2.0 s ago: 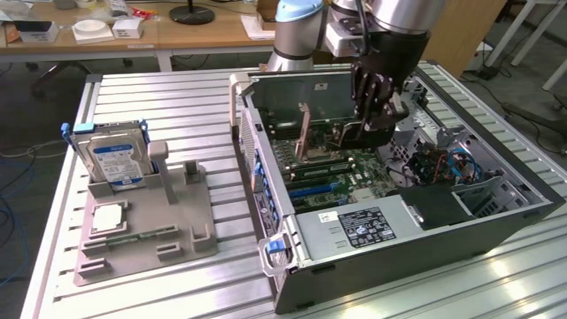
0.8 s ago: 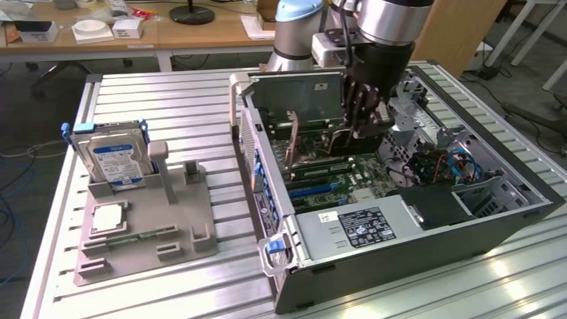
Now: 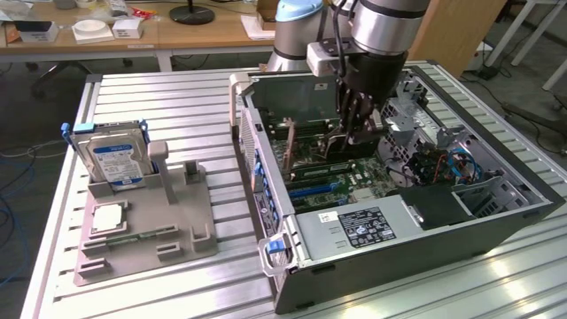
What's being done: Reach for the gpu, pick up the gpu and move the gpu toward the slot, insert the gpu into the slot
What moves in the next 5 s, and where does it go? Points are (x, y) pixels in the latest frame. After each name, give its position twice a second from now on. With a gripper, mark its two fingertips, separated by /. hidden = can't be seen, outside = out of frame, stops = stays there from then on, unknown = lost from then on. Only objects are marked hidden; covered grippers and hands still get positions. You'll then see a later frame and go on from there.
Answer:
graphics card: (331, 148) (329, 152) (326, 157) (322, 161) (321, 164) (321, 166) (319, 168) stops
gripper: (343, 145)/(347, 152) (341, 149)/(344, 156) (334, 154)/(337, 161) (332, 158)/(336, 165) (331, 161)/(334, 168) (330, 164)/(333, 170) (328, 165)/(331, 172) stops

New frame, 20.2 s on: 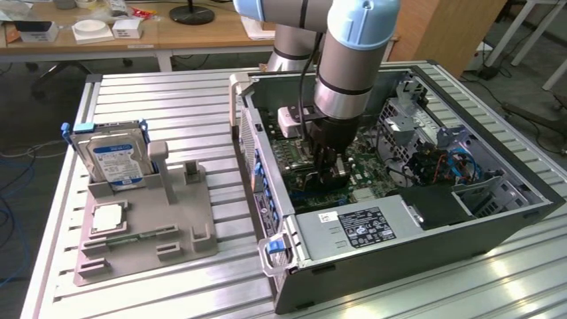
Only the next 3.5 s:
gripper: (316, 181)/(319, 187) (316, 181)/(319, 187) (316, 180)/(319, 187) (317, 175)/(321, 185) (319, 170)/(323, 180) (320, 164)/(325, 174) (322, 168)/(323, 170) (323, 169)/(323, 169)

